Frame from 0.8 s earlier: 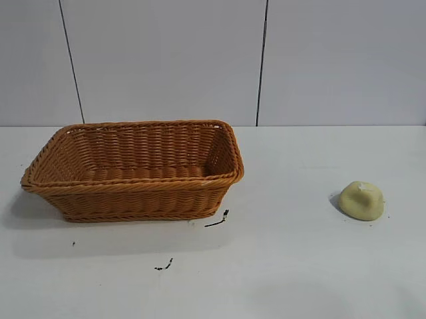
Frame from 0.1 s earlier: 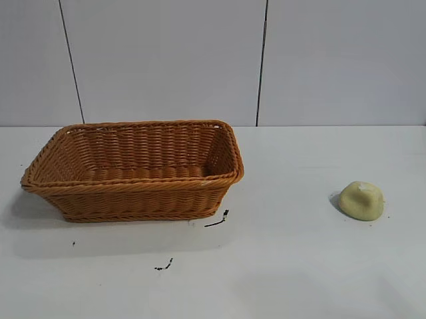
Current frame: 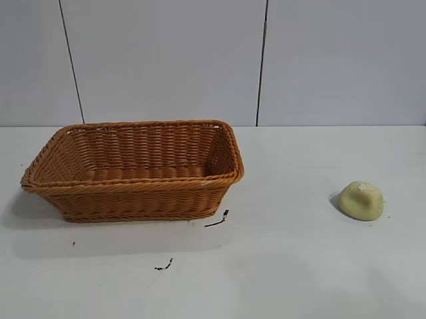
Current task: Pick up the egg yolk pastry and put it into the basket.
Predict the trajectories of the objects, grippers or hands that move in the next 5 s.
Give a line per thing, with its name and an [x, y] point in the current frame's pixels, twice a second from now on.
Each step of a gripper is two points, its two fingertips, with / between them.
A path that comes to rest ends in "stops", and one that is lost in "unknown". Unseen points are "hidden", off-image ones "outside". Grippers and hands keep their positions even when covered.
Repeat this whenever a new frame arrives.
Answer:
pale yellow egg yolk pastry: [361, 201] [361, 201] [361, 201] [361, 201] [362, 197] [358, 168] [296, 98] [220, 80] [152, 145] [149, 173] [149, 173]
black robot gripper: outside outside [365, 146]/[425, 144] [344, 183]/[405, 182] [338, 202]/[388, 198] [349, 175]/[375, 163] [286, 104]/[312, 90] [211, 86]/[235, 71] [140, 146]/[168, 132] [119, 135]/[175, 120] [221, 93]/[276, 86]

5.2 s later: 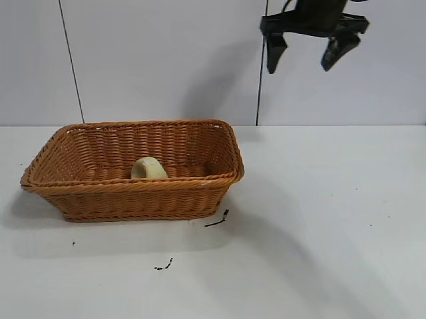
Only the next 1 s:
black robot gripper: [272, 73]/[326, 70] [324, 74]/[381, 73] [373, 42]/[425, 41]

